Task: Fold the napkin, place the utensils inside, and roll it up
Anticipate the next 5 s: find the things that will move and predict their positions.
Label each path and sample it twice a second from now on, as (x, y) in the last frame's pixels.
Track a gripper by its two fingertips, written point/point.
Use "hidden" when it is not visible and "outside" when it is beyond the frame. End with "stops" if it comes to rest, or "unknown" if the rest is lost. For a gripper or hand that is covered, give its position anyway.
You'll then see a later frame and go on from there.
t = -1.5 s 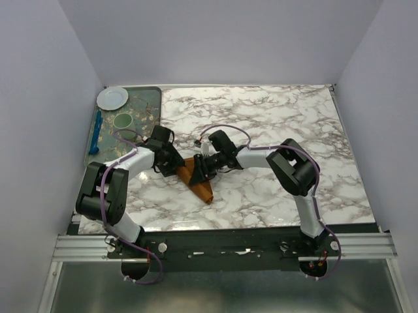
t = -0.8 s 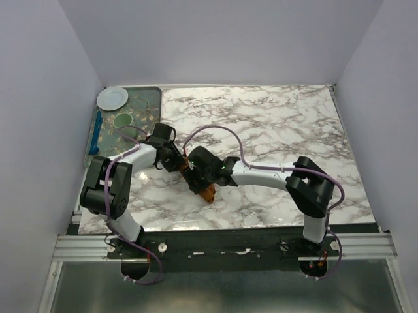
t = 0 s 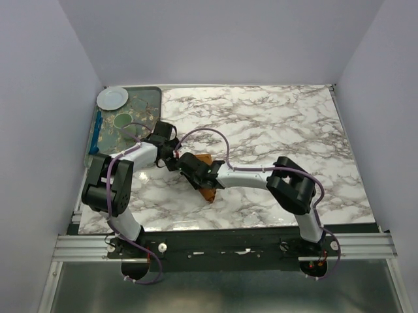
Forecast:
robot's left gripper: (182, 168)/(191, 162) (174, 164)/(191, 155) (177, 166)/(194, 158) (181, 167)/(193, 160) (182, 166)/(192, 160) (183, 166)/(192, 160) (181, 166)/(194, 157) (180, 169)/(193, 160) (189, 165)/(196, 160) stops
robot's right gripper: (195, 180)/(197, 179) (194, 178)/(195, 178) (196, 181)/(198, 181) (199, 181)/(203, 182) (199, 184)/(211, 176) (196, 184)/(209, 171) (200, 180)/(203, 178) (199, 179)/(200, 178) (201, 181)/(203, 182) (200, 180)/(214, 174) (195, 186)/(210, 173)

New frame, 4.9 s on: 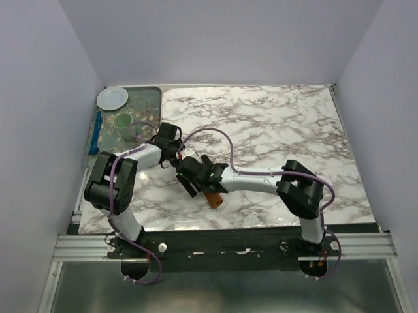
brown rolled napkin: (205, 179) (207, 176) (209, 172) (211, 172) (213, 173) (214, 173) (214, 173) (214, 172) (214, 168) (215, 169) (216, 172)
robot's left gripper: (190, 164)/(194, 162) (189, 165)/(194, 161) (180, 166)/(192, 158) (188, 169)/(202, 161) (195, 162)/(199, 159) (195, 162)/(199, 160) (195, 162)/(198, 160) (194, 163)/(199, 160) (183, 161)/(195, 154) (191, 164)/(204, 157) (199, 162)/(205, 158)
robot's right gripper: (194, 186)/(210, 173) (201, 181)/(206, 177) (204, 176)/(206, 175) (206, 177)/(206, 177) (206, 176)/(210, 177) (204, 179)/(218, 172) (200, 178)/(213, 165) (207, 176)/(211, 171) (207, 172)/(210, 170) (207, 172)/(209, 172) (208, 173)/(211, 174)

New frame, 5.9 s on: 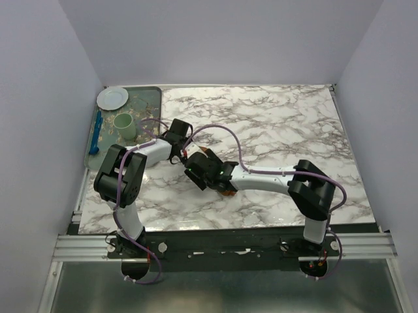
robot's left gripper: (200, 163)/(203, 160) (199, 163)/(203, 161) (197, 163)/(203, 160) (181, 157)/(195, 150) (191, 163)/(205, 156) (196, 162)/(209, 155) (194, 158)/(209, 153) (195, 157)/(200, 155) (186, 156)/(199, 153) (180, 153)/(193, 150) (186, 163)/(202, 158)
robot's right gripper: (202, 177)/(216, 165) (211, 177)/(219, 167) (212, 174)/(214, 172) (209, 169)/(211, 169) (209, 172)/(210, 172) (210, 173)/(211, 174) (213, 170)/(214, 170) (215, 172)/(216, 172) (217, 172)/(218, 172) (220, 172)/(221, 172) (221, 171)/(224, 171)

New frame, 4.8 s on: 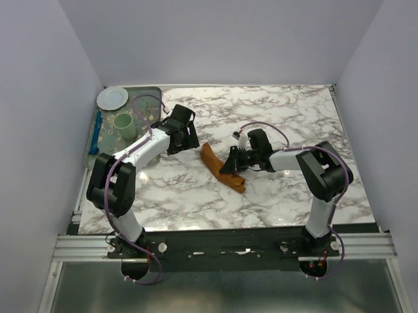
robot's left gripper: (178, 152)/(195, 147) (195, 165)/(211, 159) (199, 167)/(214, 160) (198, 166)/(212, 158) (190, 162)/(205, 153) (196, 160)/(210, 152) (207, 150)/(220, 141) (208, 157)/(223, 149) (207, 160)/(221, 154) (203, 160)/(219, 153) (199, 159)/(213, 151)
robot's right gripper: (221, 171)/(222, 171) (223, 168)/(232, 167) (218, 176)/(233, 163) (219, 181)/(231, 165) (219, 175)/(228, 167) (223, 170)/(227, 167) (225, 172)/(228, 170) (225, 172)/(229, 171) (225, 171)/(232, 170) (222, 173)/(236, 164) (222, 180)/(235, 166)

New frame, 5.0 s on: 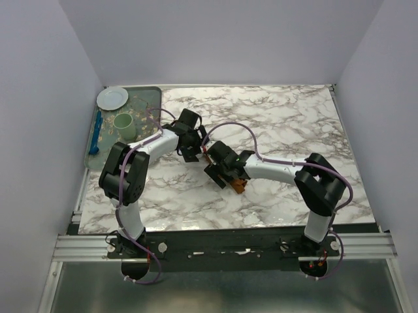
robot's left gripper: (199, 159)/(214, 151) (200, 160)/(215, 152) (204, 158)/(218, 150) (208, 152)/(223, 144) (210, 155)/(225, 148) (212, 156)/(227, 149) (214, 157)/(227, 152) (217, 154)/(224, 151) stops
robot's right gripper: (222, 180)/(235, 166) (225, 175)/(232, 169) (227, 172)/(231, 168) (227, 169)/(231, 166) (229, 170)/(232, 168) (228, 169)/(232, 168) (228, 170)/(231, 169) (225, 171)/(235, 169) (228, 171)/(240, 168) stops

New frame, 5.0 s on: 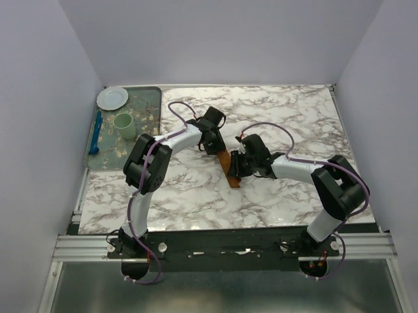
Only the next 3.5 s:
robot's left gripper: (217, 153)/(223, 151) (217, 153)/(223, 150) (215, 153)/(226, 149) (209, 154)/(224, 149) (208, 146)/(223, 140) (205, 139)/(220, 132) (203, 132)/(218, 125) (189, 110)/(205, 109)
robot's right gripper: (228, 174)/(234, 173) (225, 175)/(234, 174) (225, 172)/(237, 170) (222, 173)/(233, 171) (221, 174)/(231, 173) (220, 174)/(231, 172) (229, 160)/(243, 156) (279, 139)/(303, 138)

